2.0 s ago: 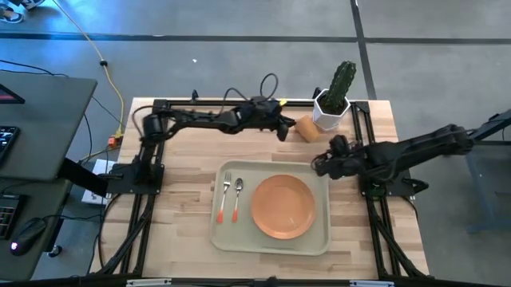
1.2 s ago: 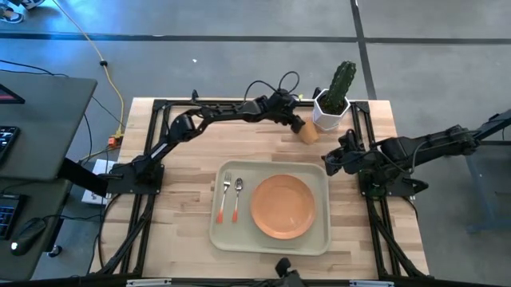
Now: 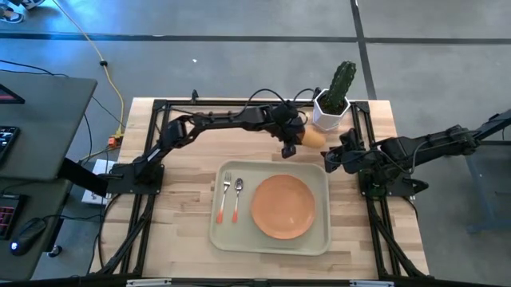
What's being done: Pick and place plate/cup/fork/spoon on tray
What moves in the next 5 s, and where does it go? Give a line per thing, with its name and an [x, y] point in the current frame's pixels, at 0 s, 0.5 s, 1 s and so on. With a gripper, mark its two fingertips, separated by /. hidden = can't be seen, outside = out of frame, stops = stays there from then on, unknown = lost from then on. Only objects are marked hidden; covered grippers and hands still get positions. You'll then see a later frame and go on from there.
orange cup: [312, 139] [294, 132] [276, 125] [275, 134] [274, 143] [274, 149] [275, 152] [274, 153] hidden hidden hidden
robot's left gripper: [300, 144]/[300, 144] [289, 128]/[289, 128] [262, 132]/[262, 132] [250, 133]/[250, 133] [247, 141]/[247, 141] [258, 148]/[258, 148] [259, 152]/[259, 152] [264, 146]/[264, 146] [248, 117]/[248, 117] [227, 125]/[227, 125] [230, 130]/[230, 130]
robot's right gripper: [321, 153]/[329, 149] [324, 135]/[332, 133] [314, 133]/[320, 131] [289, 140]/[294, 133] [277, 139]/[280, 124] [275, 158]/[270, 144] [279, 170]/[274, 159] [279, 165]/[279, 165] [276, 146]/[276, 146] [295, 165]/[295, 165] [309, 176]/[309, 176]

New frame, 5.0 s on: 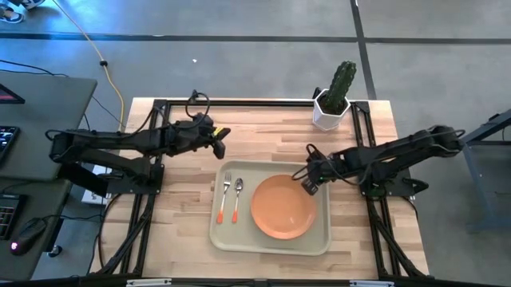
robot's left gripper: [230, 130]/[230, 130] [228, 125]/[229, 125] [226, 122]/[228, 124] [227, 123]/[229, 125] [222, 116]/[224, 119] [218, 119]/[218, 119] [217, 131]/[217, 131] [214, 137]/[214, 137] [207, 141]/[207, 141] stops
robot's right gripper: [309, 176]/[309, 176] [310, 178]/[310, 178] [311, 181]/[311, 181] [306, 183]/[310, 178] [301, 172]/[307, 167] [313, 147]/[314, 145] [332, 156]/[332, 156] [326, 167]/[326, 167] [332, 169]/[332, 169] [327, 170]/[327, 170] [324, 171]/[324, 171]

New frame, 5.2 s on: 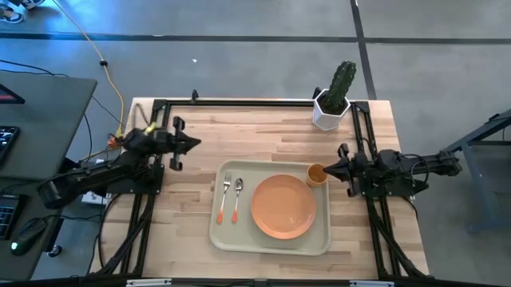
robot's left gripper: [203, 142]/[203, 142] [205, 147]/[205, 147] [206, 148]/[206, 148] [202, 155]/[202, 155] [202, 150]/[202, 150] stops

